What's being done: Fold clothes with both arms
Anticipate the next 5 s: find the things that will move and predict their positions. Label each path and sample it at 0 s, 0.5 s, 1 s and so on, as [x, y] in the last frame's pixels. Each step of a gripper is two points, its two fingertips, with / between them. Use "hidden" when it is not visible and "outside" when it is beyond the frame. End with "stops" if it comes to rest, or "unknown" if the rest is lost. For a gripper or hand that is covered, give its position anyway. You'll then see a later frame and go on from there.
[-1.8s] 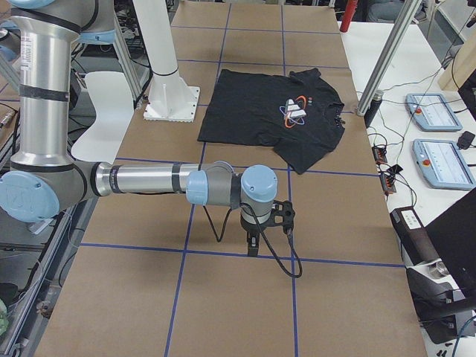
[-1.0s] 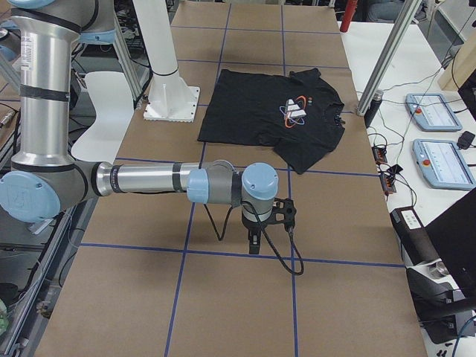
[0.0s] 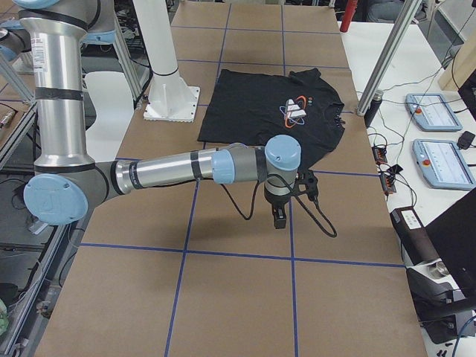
robot's left gripper: outside [294, 3]/[289, 9] [299, 11]/[294, 17] [302, 12]/[299, 17] [305, 11]/[302, 16] stops
robot's right gripper: [273, 199]/[278, 224] [285, 183]/[293, 206] [301, 169]/[311, 189] [310, 155]/[320, 172] [310, 145]/[320, 160] [305, 153]/[313, 168] [302, 159]/[309, 173] [301, 162]/[307, 173] [299, 163]/[305, 174] [298, 164]/[304, 176] [299, 167]/[302, 173]

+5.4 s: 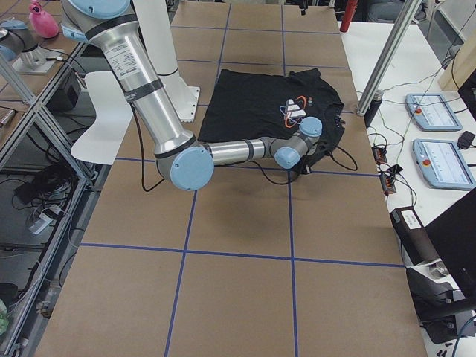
robot's left gripper: [306, 10]/[303, 15] [306, 9]/[304, 15] [306, 10]/[304, 15] [307, 9]/[304, 15] [307, 8]/[304, 14] [307, 8]/[304, 14] [307, 8]/[304, 14] [307, 8]/[304, 14] [307, 8]/[305, 14] [305, 20]/[304, 25] [308, 46]/[308, 50]
robot's right gripper: [299, 168]/[301, 173] [301, 168]/[301, 168] [307, 152]/[307, 152] [308, 127]/[308, 127] [309, 115]/[309, 115] [314, 113]/[314, 114] [314, 112]/[314, 112] [313, 112]/[314, 112] [313, 105]/[316, 113] [318, 92]/[322, 106] [320, 85]/[322, 99]

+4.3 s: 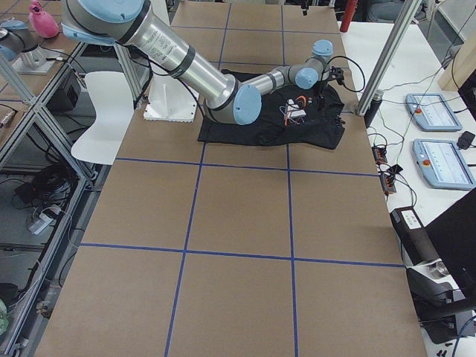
robot's left gripper: [307, 11]/[305, 16] [305, 35]/[305, 39] [312, 52]/[313, 57] [317, 57]/[318, 62] [317, 62]/[318, 67] [316, 64]/[317, 69] [316, 66]/[316, 70] [315, 67]/[316, 71] stops
robot's right gripper: [315, 97]/[319, 109] [320, 87]/[322, 102] stops

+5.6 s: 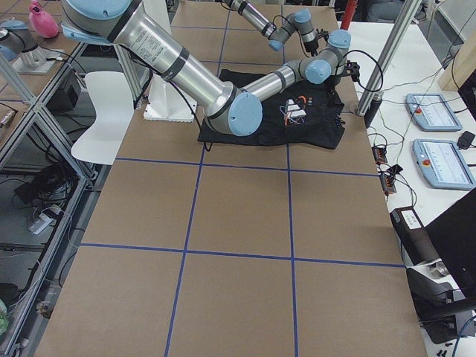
robot's left gripper: [319, 69]/[319, 69] [319, 68]/[319, 68] [312, 81]/[312, 81] [307, 87]/[307, 87] [314, 90]/[314, 90] [315, 92]/[315, 92] [312, 95]/[312, 95] [311, 91]/[315, 93] [305, 83]/[309, 84] [291, 61]/[295, 62] [281, 50]/[284, 50]
robot's right gripper: [325, 92]/[328, 106] [325, 114]/[327, 130] [324, 129]/[327, 146] [324, 132]/[327, 149] [326, 133]/[329, 150] [326, 134]/[329, 151] [326, 134]/[328, 151] [326, 133]/[328, 150] [319, 128]/[322, 146] [301, 129]/[303, 148] [268, 132]/[268, 150]

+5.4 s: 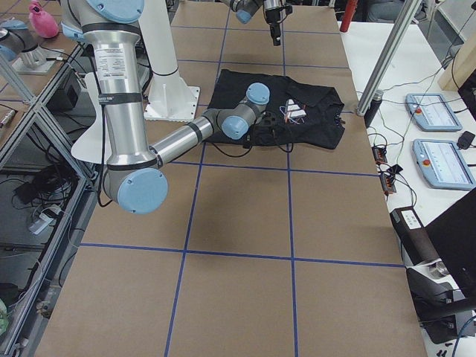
robot's right gripper: [246, 129]/[245, 147] [221, 124]/[219, 140] [207, 128]/[206, 143] [201, 131]/[199, 144] [198, 132]/[197, 144] [198, 133]/[197, 143] [199, 134]/[198, 143] [198, 136]/[197, 144] [198, 137]/[197, 144] [198, 138]/[197, 143] [199, 140]/[199, 140]

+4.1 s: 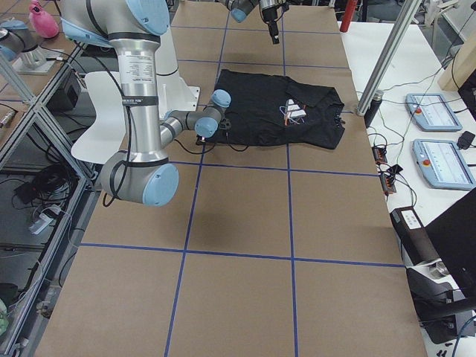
robot's left gripper: [275, 45]/[277, 45] [275, 45]/[277, 45] [275, 45]/[277, 45] [259, 51]/[261, 52] [241, 59]/[241, 62] [230, 63]/[230, 67] [225, 67]/[225, 70] [224, 68]/[224, 72] stops
robot's right gripper: [198, 137]/[197, 144] [198, 139]/[198, 141] [200, 139]/[200, 139] [204, 135]/[204, 135] [206, 127]/[206, 127] [208, 123]/[208, 123] [211, 121]/[211, 121] stops

